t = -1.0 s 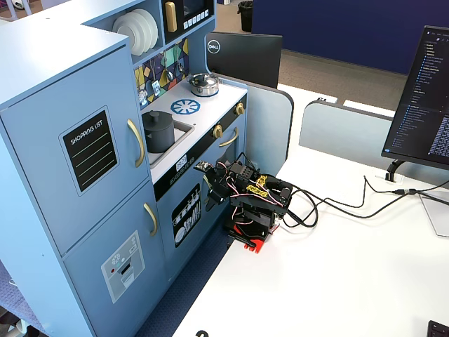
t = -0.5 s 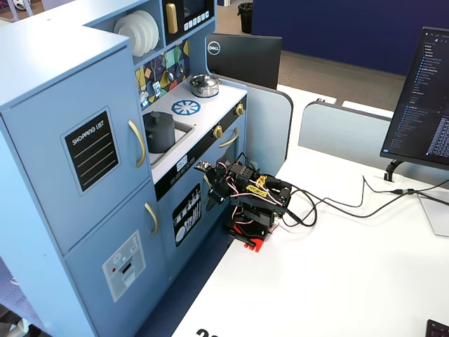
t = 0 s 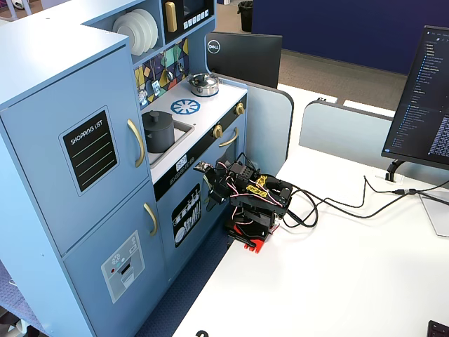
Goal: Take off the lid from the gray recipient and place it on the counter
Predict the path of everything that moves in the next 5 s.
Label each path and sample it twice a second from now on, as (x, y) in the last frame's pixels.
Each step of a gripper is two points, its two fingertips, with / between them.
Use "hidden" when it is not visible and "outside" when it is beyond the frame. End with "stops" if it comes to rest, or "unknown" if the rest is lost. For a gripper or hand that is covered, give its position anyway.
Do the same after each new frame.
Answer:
gray round lid with knob: (157, 120) (157, 120) (157, 120) (157, 120) (157, 120) (157, 120) (157, 120) (159, 114) (160, 107) (178, 99) (194, 102)
black robot gripper: (208, 211)/(206, 209) (187, 171)/(188, 168) (171, 146)/(181, 138) (157, 129)/(170, 119) (147, 124)/(160, 113) (146, 123)/(157, 112) (146, 121)/(153, 115) (150, 114)/(154, 109) (154, 106)/(157, 102) (174, 97)/(176, 94) (189, 100)/(192, 97)

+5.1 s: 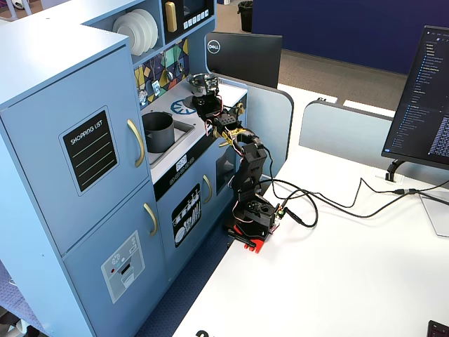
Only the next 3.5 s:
gray round lid with knob: (197, 103) (198, 111) (199, 114) stops
black robot gripper: (192, 101)/(195, 98) (193, 110)/(196, 106) (190, 114)/(199, 108) (188, 116)/(203, 109) (191, 115)/(205, 109) (200, 165)/(204, 161) (206, 202)/(204, 199) (209, 209)/(207, 205)

